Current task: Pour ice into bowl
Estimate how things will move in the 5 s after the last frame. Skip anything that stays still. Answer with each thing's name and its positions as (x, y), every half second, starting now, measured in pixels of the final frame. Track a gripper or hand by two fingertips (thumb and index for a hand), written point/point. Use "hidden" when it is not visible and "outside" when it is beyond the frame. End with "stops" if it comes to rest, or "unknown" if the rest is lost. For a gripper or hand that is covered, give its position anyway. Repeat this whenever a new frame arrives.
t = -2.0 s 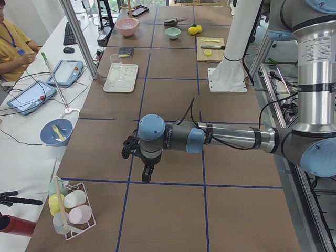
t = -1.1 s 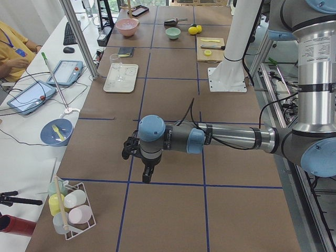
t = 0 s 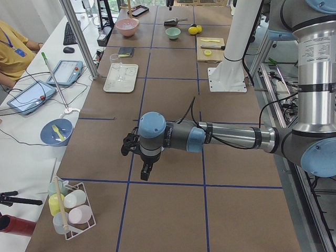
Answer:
green bowl: (173, 33) (173, 33) (173, 33) (173, 33) (173, 33) (167, 40) (160, 49) (161, 73) (162, 81) (163, 86) (165, 92)
robot's right gripper: (170, 10)/(168, 7) (172, 21)/(170, 17) (173, 29)/(171, 26) (173, 31)/(173, 29) (173, 31)/(173, 31) (165, 35)/(165, 35) (159, 49)/(159, 49) (161, 67)/(161, 67) (163, 83)/(163, 83) (165, 87)/(165, 87) (154, 81)/(155, 75)

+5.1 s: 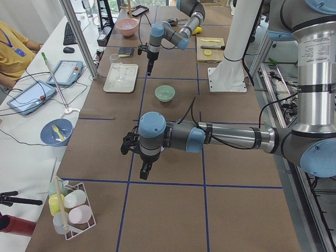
robot's left gripper: (145, 176)/(152, 158) (138, 167)/(147, 150) (123, 152)/(136, 139) (123, 138)/(136, 126) (137, 133)/(145, 120) (150, 138)/(155, 125) (162, 142)/(166, 129) (168, 149)/(170, 136) (166, 149)/(168, 137) (165, 151)/(168, 139) (157, 150)/(161, 138)
robot's right gripper: (149, 75)/(151, 69) (139, 42)/(139, 37) (146, 16)/(144, 12) (158, 8)/(155, 4) (164, 7)/(162, 3) stops

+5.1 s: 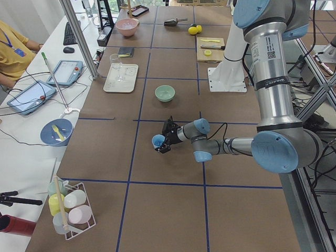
light blue cup: (159, 143) (156, 142) (154, 141) (154, 137) (150, 126) (144, 111) (140, 101) (139, 92) (144, 90) (148, 88) (151, 87)
ice cubes: (159, 143) (156, 142) (154, 141) (153, 137) hidden hidden hidden hidden hidden hidden hidden
robot's left gripper: (156, 149)/(160, 137) (153, 150)/(157, 138) (153, 149)/(157, 137) (152, 144)/(155, 135) (144, 131)/(150, 125) (137, 114)/(145, 110) (131, 103)/(138, 103) (137, 92)/(143, 93) (146, 86)/(151, 91) (148, 84)/(152, 91) (148, 82)/(150, 92)

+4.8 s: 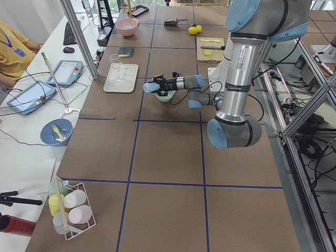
light blue cup: (151, 87) (152, 87) (152, 87) (152, 87) (153, 87) (154, 84) (156, 82) (159, 81) (159, 83) (157, 94) (154, 104)
robot's left gripper: (148, 83)/(151, 92) (148, 82)/(150, 92) (149, 82)/(151, 92) (149, 82)/(151, 92) (150, 82)/(152, 91) (151, 80)/(154, 87) (153, 82)/(158, 82) (155, 77)/(160, 71) (155, 94)/(160, 89) (152, 108)/(158, 104) (148, 112)/(155, 108)

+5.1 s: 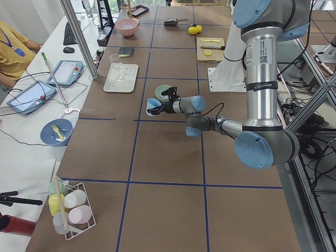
light blue cup: (153, 107) (154, 125) (154, 138) (155, 140) (155, 143) (156, 144) (156, 144) (156, 145) (156, 145) hidden hidden
robot's left gripper: (148, 116)/(155, 111) (152, 137)/(155, 128) (153, 146)/(155, 136) (154, 149)/(155, 139) (154, 150)/(156, 140) (155, 152)/(157, 138) (149, 147)/(153, 134) (133, 149)/(141, 138) (120, 161)/(131, 148) (132, 178)/(137, 161) (147, 181)/(150, 162)
robot's right gripper: (169, 6)/(167, 2) (169, 6)/(167, 2) (169, 6)/(167, 2) (169, 6)/(167, 2) (169, 6)/(167, 2) (169, 6)/(167, 2) (168, 6)/(166, 2) (167, 5)/(165, 1) (165, 4)/outside (161, 8)/(157, 4) (158, 19)/(155, 17)

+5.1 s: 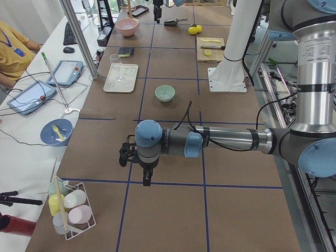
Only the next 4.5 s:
green bowl: (165, 93) (165, 93) (165, 93) (165, 93) (165, 93) (165, 93) (165, 93) (162, 88) (158, 81) (156, 77)
ice cubes: (165, 96) (165, 96) (165, 96) (165, 96) (165, 96) (165, 96) (165, 96) (162, 90) (158, 83) (156, 79)
hand on the left: (15, 83)/(16, 87) (15, 83)/(16, 86) (15, 83)/(15, 86) (16, 81)/(16, 84) (17, 78)/(18, 82) (18, 77)/(18, 80) (18, 75)/(19, 79) (18, 76)/(19, 80) stops
robot's right gripper: (158, 23)/(155, 21) (160, 41)/(159, 37) (159, 64)/(159, 57) (159, 82)/(160, 75) (162, 88)/(163, 80) (165, 89)/(165, 83) (166, 89)/(166, 87) (166, 88)/(166, 88) (161, 79)/(161, 79) (155, 57)/(155, 57)

